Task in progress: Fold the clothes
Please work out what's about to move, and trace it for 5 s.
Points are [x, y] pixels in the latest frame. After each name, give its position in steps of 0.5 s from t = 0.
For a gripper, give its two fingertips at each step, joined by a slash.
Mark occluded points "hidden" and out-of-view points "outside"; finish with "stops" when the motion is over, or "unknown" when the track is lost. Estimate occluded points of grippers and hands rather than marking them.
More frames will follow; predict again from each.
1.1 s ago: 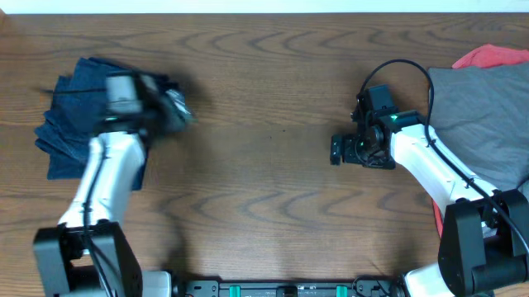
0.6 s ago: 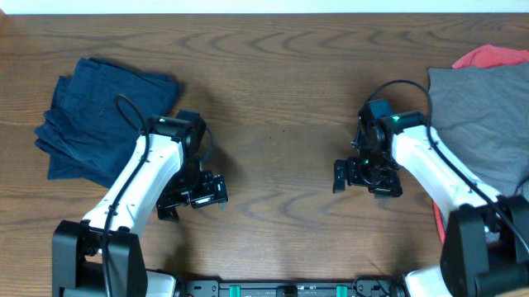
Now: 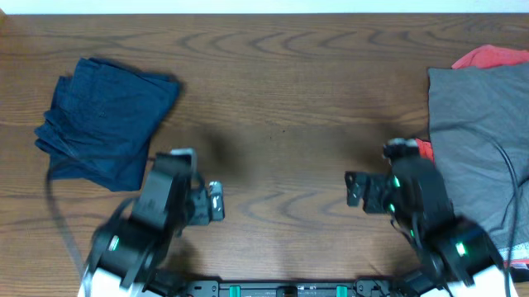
robot's left gripper: [179, 191]/[222, 190] [166, 187]/[211, 185] [165, 187]/[210, 185] [165, 187]/[210, 185] [165, 187]/[210, 185] [165, 187]/[210, 185] [165, 187]/[210, 185] [158, 191]/[203, 186] [135, 204]/[174, 188] [131, 167]/[173, 159] [143, 169]/[184, 165]
robot's right gripper: [348, 175]/[390, 177] [360, 191]/[402, 194] [361, 195]/[404, 198] [376, 177]/[420, 175] [380, 164]/[426, 159] [375, 169]/[420, 162] stops

